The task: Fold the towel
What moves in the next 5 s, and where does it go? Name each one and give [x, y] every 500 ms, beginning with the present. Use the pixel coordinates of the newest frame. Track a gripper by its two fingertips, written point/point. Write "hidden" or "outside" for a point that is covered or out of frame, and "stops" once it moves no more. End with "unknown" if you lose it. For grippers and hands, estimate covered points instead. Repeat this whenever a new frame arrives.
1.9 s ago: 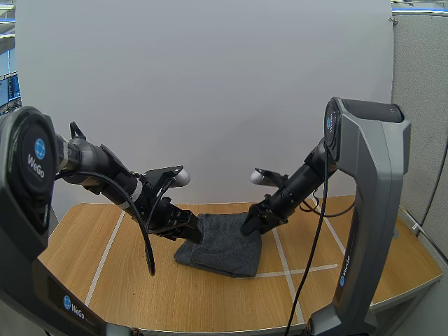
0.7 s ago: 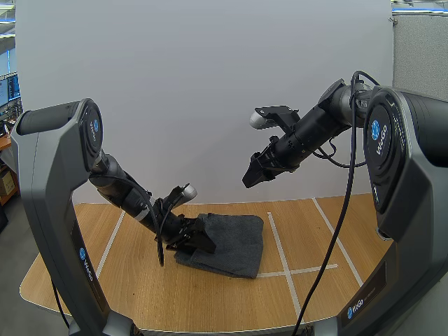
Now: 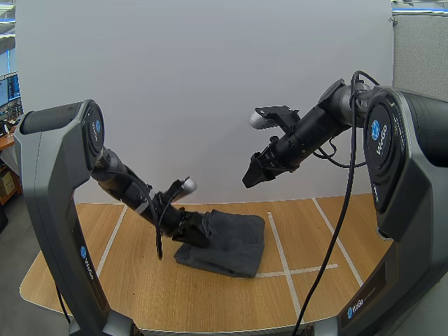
dark gray towel: [224, 244] [214, 242] [213, 242] [213, 241] [213, 241] [214, 241] [214, 240] [214, 240] [213, 241] [213, 241] [197, 230]
robot's left gripper: [204, 242]/[205, 242] [186, 237]/[186, 237] [181, 249]/[181, 249] [181, 248]/[182, 248] [181, 247]/[181, 247] [181, 246]/[181, 246] [180, 246]/[181, 246] [180, 246]/[181, 246] [179, 246]/[179, 246] [175, 243]/[178, 243] [151, 215]/[168, 221]
robot's right gripper: [245, 182]/[266, 175] [248, 186]/[269, 177] [250, 199]/[265, 194] [230, 239]/[230, 239] [224, 266]/[224, 266] [217, 261]/[217, 261] [216, 249]/[216, 249] [216, 259]/[216, 259] [215, 273]/[215, 273] [214, 274]/[214, 274] [216, 278]/[216, 278]

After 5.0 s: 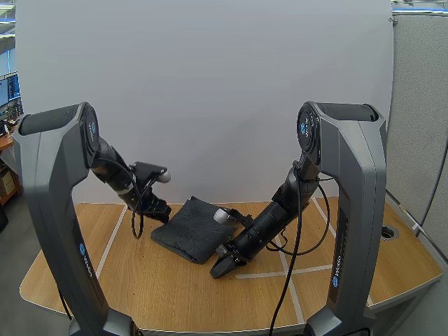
dark gray towel: [197, 230] [197, 230] [200, 231] [203, 233] [205, 236] [206, 246] [206, 256] [206, 258] [213, 253] [222, 248] [224, 247]
robot's left gripper: [151, 215]/[168, 221] [156, 196]/[173, 202] [174, 210]/[184, 211] [187, 238]/[188, 238] [184, 248]/[184, 248] [179, 258]/[179, 258] [178, 250]/[178, 250] [178, 240]/[178, 240] [174, 251]/[174, 251] [179, 236]/[179, 236] [192, 220]/[192, 220]
robot's right gripper: [216, 278]/[216, 278] [221, 252]/[221, 252] [222, 210]/[222, 210] [221, 212]/[221, 212] [237, 234]/[237, 234] [245, 262]/[245, 262] [246, 254]/[246, 254] [227, 248]/[227, 248] [223, 250]/[223, 250] [241, 243]/[241, 243] [243, 226]/[243, 226]

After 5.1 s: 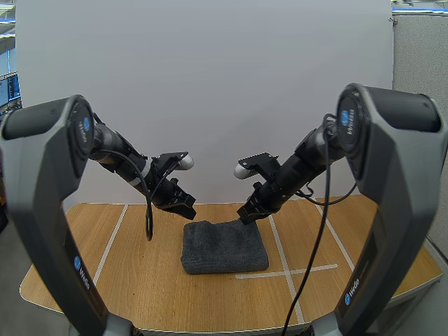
robot's left gripper: [193, 215]/[193, 215] [198, 252]/[198, 252] [202, 265]/[202, 265] [202, 272]/[202, 272] [205, 264]/[205, 264] [196, 257]/[196, 257] [196, 268]/[196, 268] [189, 234]/[189, 234] [149, 229]/[169, 233] [161, 245]/[178, 241] [189, 246]/[204, 239]
robot's right gripper: [243, 221]/[243, 221] [242, 254]/[242, 254] [233, 253]/[233, 253] [234, 274]/[234, 274] [233, 260]/[233, 260] [253, 255]/[253, 255] [254, 272]/[254, 272] [256, 237]/[256, 237] [264, 226]/[264, 226] [266, 215]/[266, 215] [271, 216]/[271, 216]

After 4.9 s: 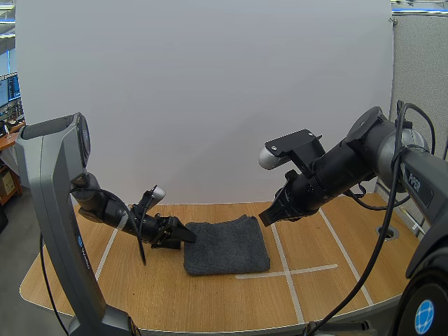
dark gray towel: [226, 247] [239, 249] [241, 248] [221, 238] [216, 239] [211, 240] [209, 240] [209, 240] [205, 240] [196, 240] [185, 238]
robot's left gripper: [185, 246]/[200, 239] [207, 247]/[222, 242] [215, 243]/[216, 243] [186, 229]/[187, 229] [175, 232]/[188, 227] [170, 243]/[186, 238] [169, 245]/[185, 240] [165, 243]/[182, 237] [165, 242]/[182, 236] [177, 243]/[192, 233] [188, 244]/[195, 240]
robot's right gripper: [271, 215]/[271, 215] [272, 216]/[272, 216] [272, 217]/[272, 217] [272, 217]/[272, 217] [272, 217]/[272, 217] [272, 221]/[272, 221] [268, 240]/[268, 240] [257, 237]/[257, 237] [239, 239]/[239, 239] stops

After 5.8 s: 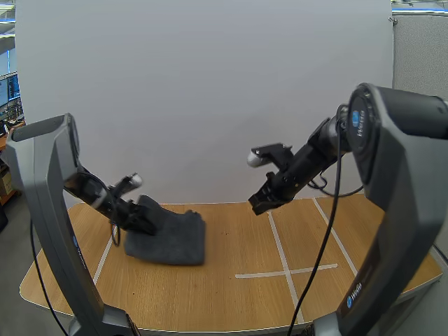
dark gray towel: [167, 234] [107, 224] [87, 220] [81, 220] [83, 220] stops
robot's left gripper: [155, 233]/[157, 232] [93, 219]/[96, 220] [77, 213]/[80, 214] [62, 211]/[65, 212] [70, 214]/[72, 215] [71, 213]/[73, 214] [65, 206]/[79, 211] [41, 157]/[59, 163] [45, 96]/[47, 96] [47, 77]/[48, 77] [47, 77]/[48, 77]
robot's right gripper: [255, 212]/[255, 212] [253, 196]/[253, 196] [256, 188]/[256, 188] [258, 176]/[258, 176] [258, 174]/[258, 174] [258, 174]/[258, 174] [261, 176]/[261, 176] [262, 174]/[262, 174] [261, 157]/[261, 157] [245, 129]/[245, 129] [265, 105]/[265, 105]

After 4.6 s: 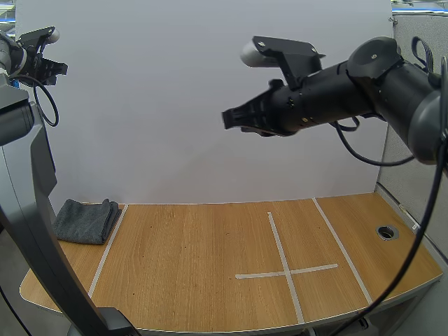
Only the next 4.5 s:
robot's left gripper: [47, 77]/[48, 77] [47, 77]/[48, 77] [46, 70]/[47, 70] [85, 46]/[85, 46] [156, 11]/[157, 11] [113, 117]/[114, 117] [100, 165]/[101, 165] [107, 188]/[108, 188] [79, 167]/[79, 167] [103, 167]/[104, 167]
robot's right gripper: [240, 126]/[240, 126] [264, 116]/[264, 116] stops

